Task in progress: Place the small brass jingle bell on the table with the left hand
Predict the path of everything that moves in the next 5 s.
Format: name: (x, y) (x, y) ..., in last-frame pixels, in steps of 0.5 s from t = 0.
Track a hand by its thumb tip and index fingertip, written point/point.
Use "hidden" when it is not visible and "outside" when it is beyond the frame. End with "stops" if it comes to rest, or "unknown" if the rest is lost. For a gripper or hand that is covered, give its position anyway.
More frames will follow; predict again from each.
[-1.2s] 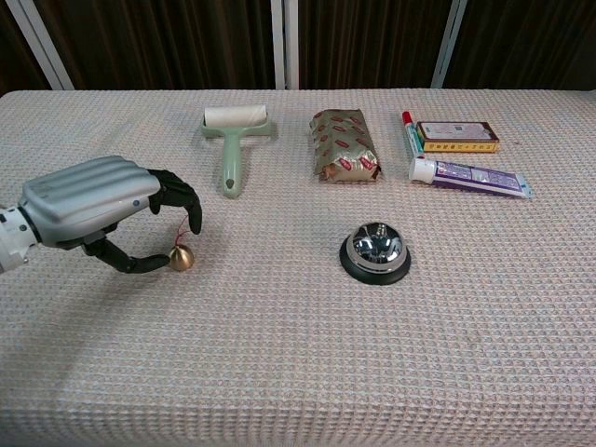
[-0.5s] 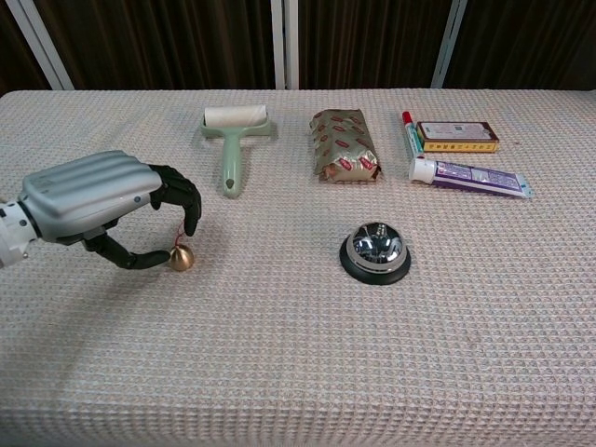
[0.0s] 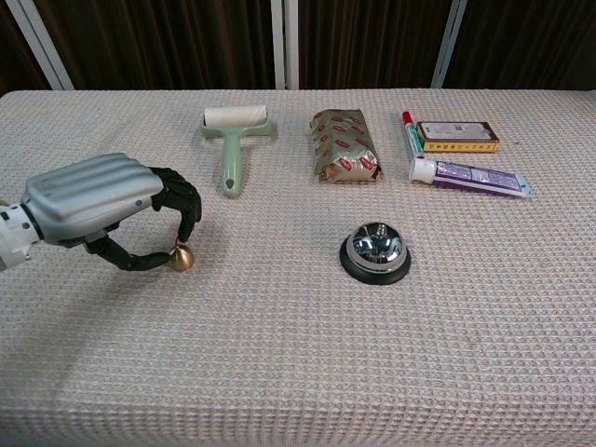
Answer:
small brass jingle bell: (181, 258) (181, 258) (181, 258) (181, 258) (182, 257) (174, 215) (156, 166) (137, 174) (130, 185) (116, 175) (128, 199)
left robot hand: (170, 256)/(183, 240) (170, 252)/(177, 241) (171, 251)/(176, 242) (173, 250)/(176, 244) (175, 248)/(174, 243) (163, 205)/(161, 200) (144, 156)/(141, 151) (128, 169)/(125, 163) (120, 174)/(118, 169) (108, 166)/(105, 159) (118, 190)/(114, 184)

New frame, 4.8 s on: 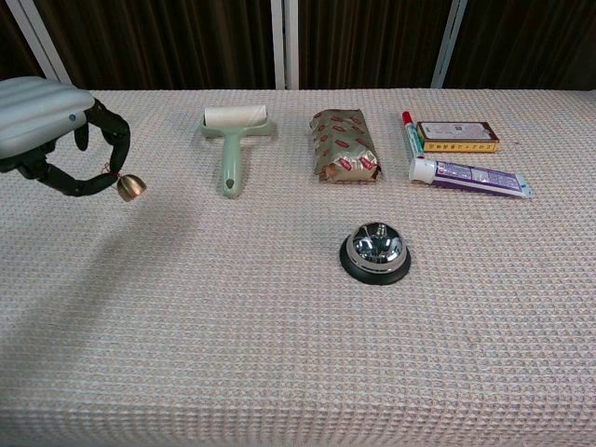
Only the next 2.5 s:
small brass jingle bell: (130, 187) (124, 217) (129, 226) stops
left robot hand: (117, 177)/(114, 171) (118, 210)/(116, 204) (120, 218)/(118, 212) (121, 212)/(124, 201) (116, 206)/(125, 189) outside

